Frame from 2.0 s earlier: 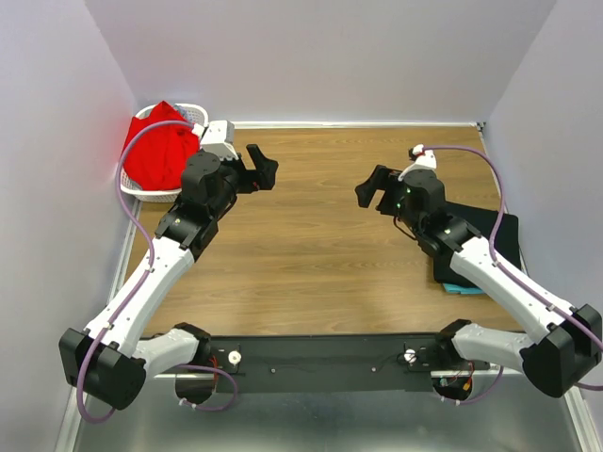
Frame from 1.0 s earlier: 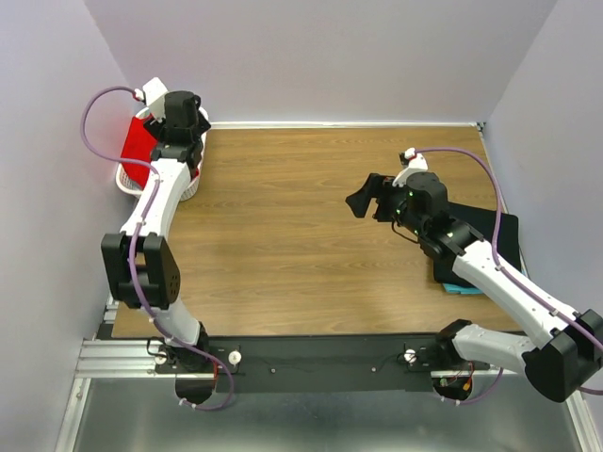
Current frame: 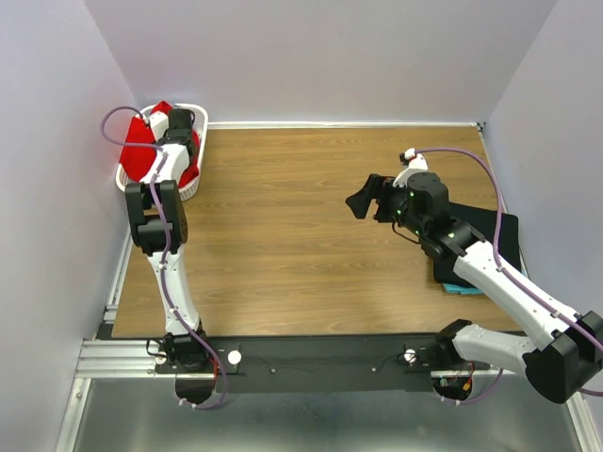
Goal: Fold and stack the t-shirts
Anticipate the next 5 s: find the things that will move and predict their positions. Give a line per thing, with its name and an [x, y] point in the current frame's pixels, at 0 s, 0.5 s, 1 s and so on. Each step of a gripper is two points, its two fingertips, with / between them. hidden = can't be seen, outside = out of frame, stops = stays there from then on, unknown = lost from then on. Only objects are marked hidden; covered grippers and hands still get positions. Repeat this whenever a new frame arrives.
red t-shirt: [160, 151] [175, 132] [189, 113] [289, 151] [316, 218] [316, 218] [314, 217] [321, 203] [321, 189] [313, 180] [330, 188]
robot's left gripper: [170, 167]/[174, 165] [159, 134]/[159, 134] [180, 60]/[180, 60] [243, 80]/[265, 77] [262, 180]/[273, 176] [263, 219]/[278, 215] [272, 211]/[272, 211] [233, 185]/[233, 185] [212, 157]/[212, 157] [214, 118]/[214, 118] [245, 171]/[257, 167]
robot's right gripper: [349, 199]/[375, 199] [347, 198]/[373, 199] [343, 188]/[370, 189] [344, 183]/[371, 184] [336, 215]/[363, 216] [349, 239]/[374, 243] [356, 236]/[359, 236] [391, 189]/[391, 189] [406, 150]/[406, 150] [413, 109]/[415, 110] [389, 156]/[412, 162]

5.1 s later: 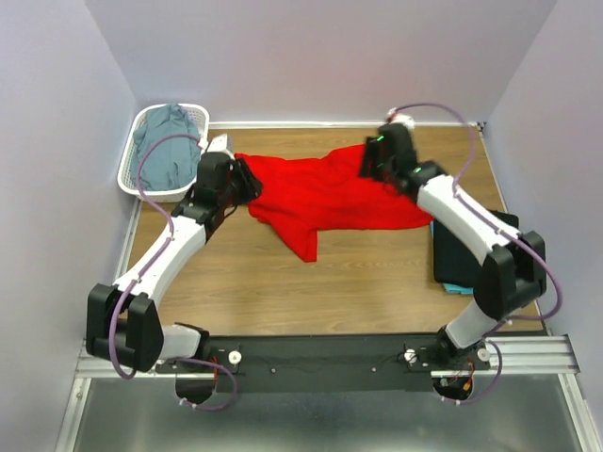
red t-shirt: [334, 189] [334, 189] [332, 192] [323, 207] stops
robot's left gripper: [250, 187]/[260, 184] [226, 191]/[235, 187] [227, 190]/[236, 186] [230, 189]/[239, 186] [248, 224]/[255, 222] [253, 243]/[265, 237] [261, 247]/[269, 244] [261, 225]/[261, 225] [254, 246]/[268, 242] [267, 240]/[267, 240] [251, 203]/[251, 203]
robot's right gripper: [360, 169]/[381, 172] [297, 260]/[308, 255] [296, 249]/[296, 249] [284, 194]/[284, 194] [309, 239]/[309, 239] [309, 234]/[309, 234] [305, 232]/[309, 231] [325, 227]/[341, 226] [341, 240]/[361, 241] [353, 250]/[376, 253] [367, 265]/[388, 268]

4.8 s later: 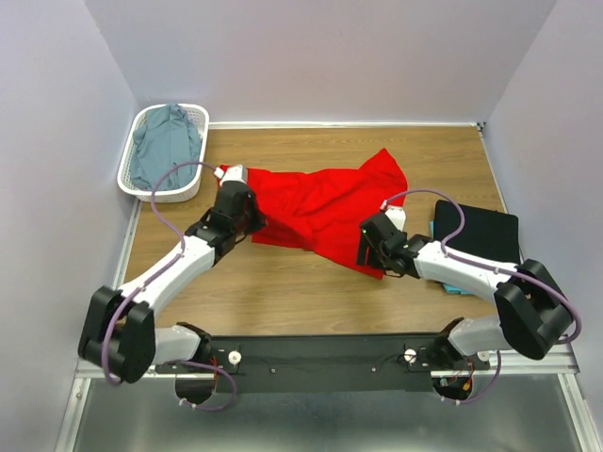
red t-shirt: [320, 208] [317, 207] [314, 204] [310, 207] [307, 208] [307, 207] [282, 197] [285, 184] [298, 169] [278, 108] [288, 153]
robot's left gripper: [264, 215]/[264, 215] [241, 212]/[241, 212] [239, 217]/[244, 216] [245, 235]/[252, 233] [235, 262]/[244, 257] [241, 250]/[241, 250] [201, 164]/[201, 164] [151, 131]/[151, 131] [207, 55]/[207, 55] outside [224, 176]/[224, 176]
robot's right gripper: [361, 258]/[385, 261] [379, 264]/[381, 265] [405, 212]/[405, 212] [408, 210]/[408, 210] [403, 211]/[403, 211] [400, 209]/[400, 209] [415, 160]/[415, 160] [462, 100]/[462, 100] [402, 83]/[402, 83] [425, 42]/[425, 42] [397, 188]/[397, 188]

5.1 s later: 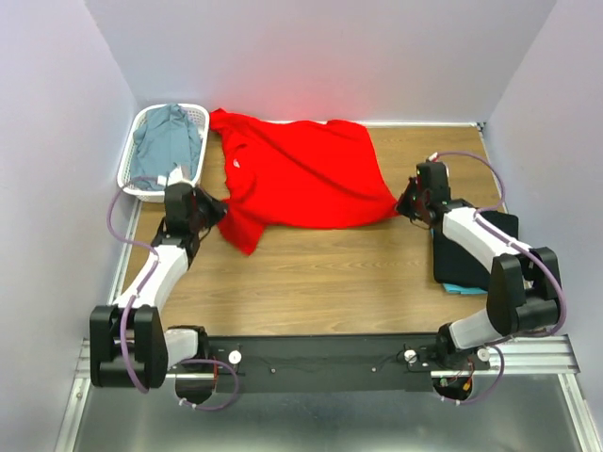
red t-shirt: [294, 177] [301, 187] [301, 193] [301, 195] [301, 195] [301, 195] [308, 197] [323, 203] [326, 204] [324, 205] [320, 205]
robot's left gripper: [226, 202]/[226, 202] [213, 221]/[213, 221] [211, 244]/[211, 244] [212, 248]/[212, 248] [229, 259]/[231, 257] [219, 220]/[229, 211] [246, 213]/[256, 208] [273, 204]/[283, 201] [267, 208]/[278, 206] [266, 212]/[266, 212] [230, 215]/[230, 215]
robot's right gripper: [396, 206]/[396, 206] [397, 238]/[397, 238] [397, 242]/[397, 242] [400, 246]/[400, 246] [403, 241]/[406, 243] [359, 219]/[368, 222] [368, 220]/[379, 225] [390, 223]/[400, 229] stops

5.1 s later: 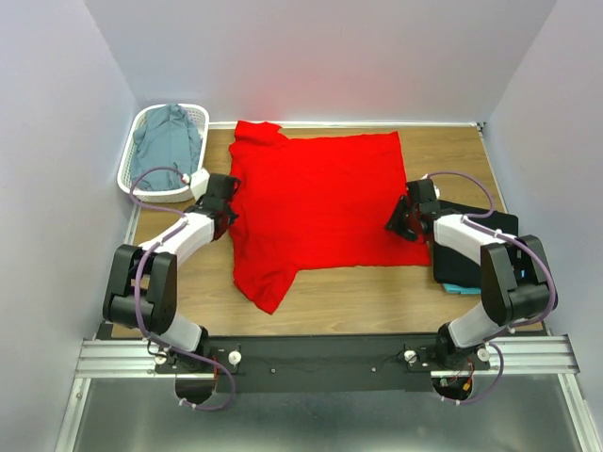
robot's left gripper: [224, 219]/[224, 219] [212, 228]/[220, 221] [207, 221]/[215, 213] [214, 233]/[216, 232] [213, 230]/[213, 229] [207, 227]/[208, 226] [200, 225]/[209, 216] [218, 226]/[228, 218] [226, 219]/[236, 211] [229, 216]/[239, 209] [242, 223]/[253, 218]
robot's right gripper: [387, 227]/[397, 232] [386, 226]/[397, 231] [335, 250]/[347, 250] [265, 297]/[276, 290] [268, 308]/[277, 301] [291, 300]/[291, 300] [308, 300]/[311, 298] [276, 302]/[282, 297] [270, 323]/[277, 316] [275, 313]/[275, 313] [283, 290]/[283, 290]

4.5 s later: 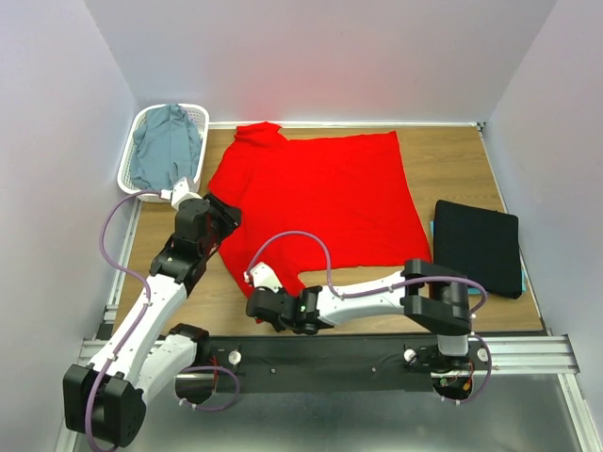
robot's left gripper: [229, 216]/[239, 209] [242, 223]/[253, 218] [245, 228]/[256, 224] [260, 244]/[272, 241] [262, 255]/[277, 250] [267, 253]/[281, 248] [268, 256]/[280, 251] [275, 251]/[275, 251] [256, 243]/[256, 243] [247, 238]/[247, 238] [228, 241]/[228, 241]
robot's right gripper: [276, 313]/[276, 313] [283, 290]/[283, 290] [285, 262]/[285, 262] [284, 257]/[284, 257] [284, 255]/[284, 255] [285, 256]/[285, 256] [286, 256]/[286, 256] [287, 258]/[288, 257] [333, 232]/[347, 231] [372, 241]/[386, 243] [369, 249]/[383, 251]

